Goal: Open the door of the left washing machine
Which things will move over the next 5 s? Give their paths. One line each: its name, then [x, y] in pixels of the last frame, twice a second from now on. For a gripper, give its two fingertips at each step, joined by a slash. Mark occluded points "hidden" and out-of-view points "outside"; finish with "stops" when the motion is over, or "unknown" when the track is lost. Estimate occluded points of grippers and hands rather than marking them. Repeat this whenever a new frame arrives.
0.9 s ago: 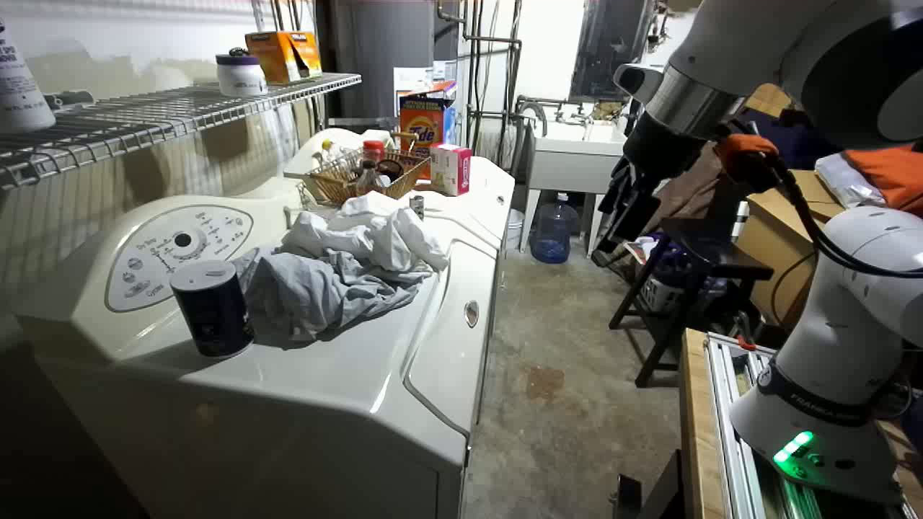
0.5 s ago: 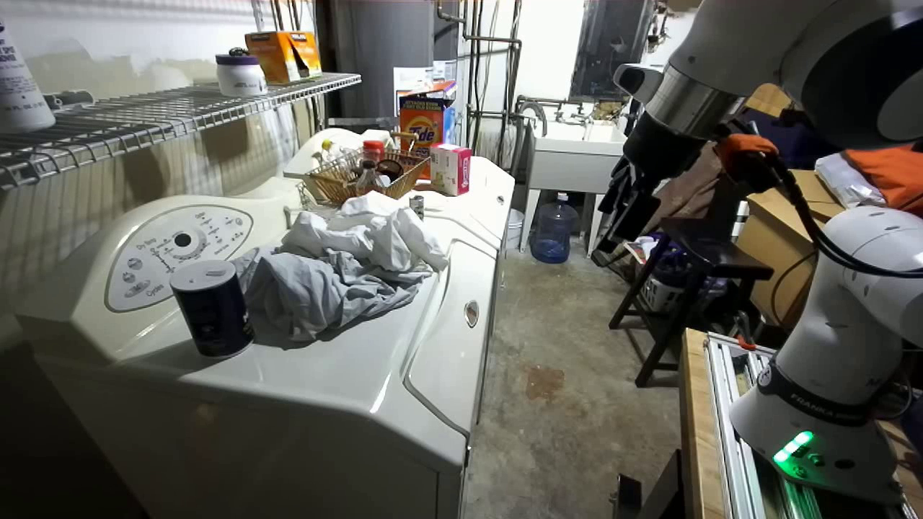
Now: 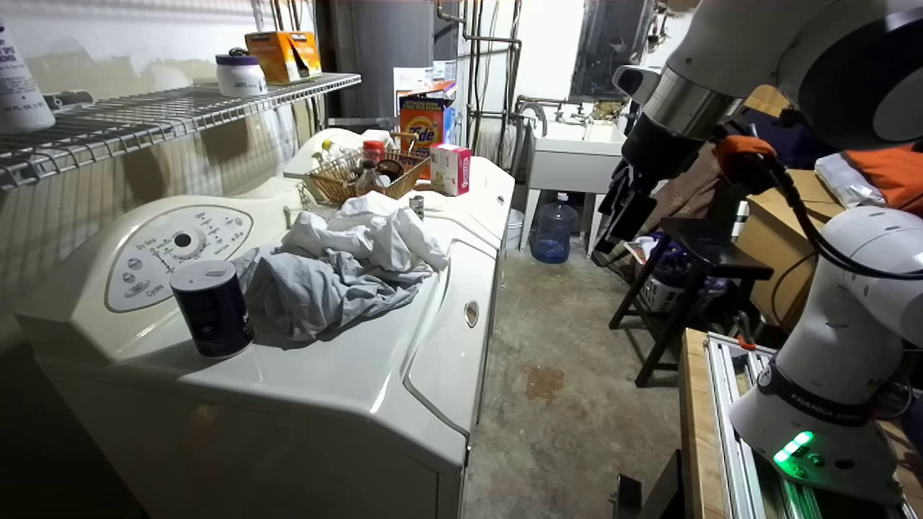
gripper: [602, 211]/[599, 246] [562, 228]/[535, 251] [514, 232]/[474, 241] [489, 250]/[448, 253] [484, 251]/[443, 253] [485, 256]/[446, 257] [490, 266]/[453, 268] stops

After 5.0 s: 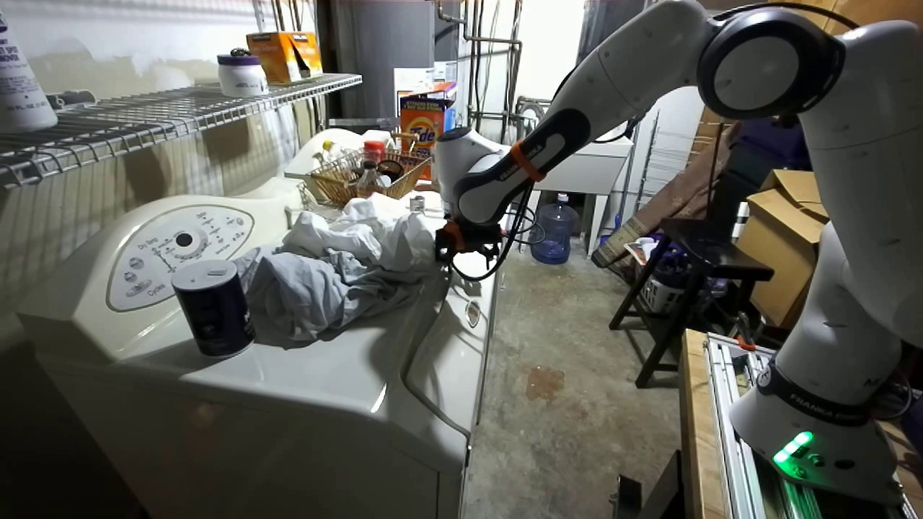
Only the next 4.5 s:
white washing machine door: [456, 343] [460, 344] [477, 352] [493, 361] [508, 369] [513, 372] [519, 376] [532, 384] [547, 395] [564, 408]
gripper: [486, 266]/[452, 269] [490, 265]/[456, 268] [519, 265]/[485, 271] [540, 265]/[507, 272] [542, 261]/[509, 270] [543, 249]/[513, 263] [553, 259]/[529, 278] [563, 261]/[541, 281] [547, 252]/[527, 271] [537, 227]/[522, 246]

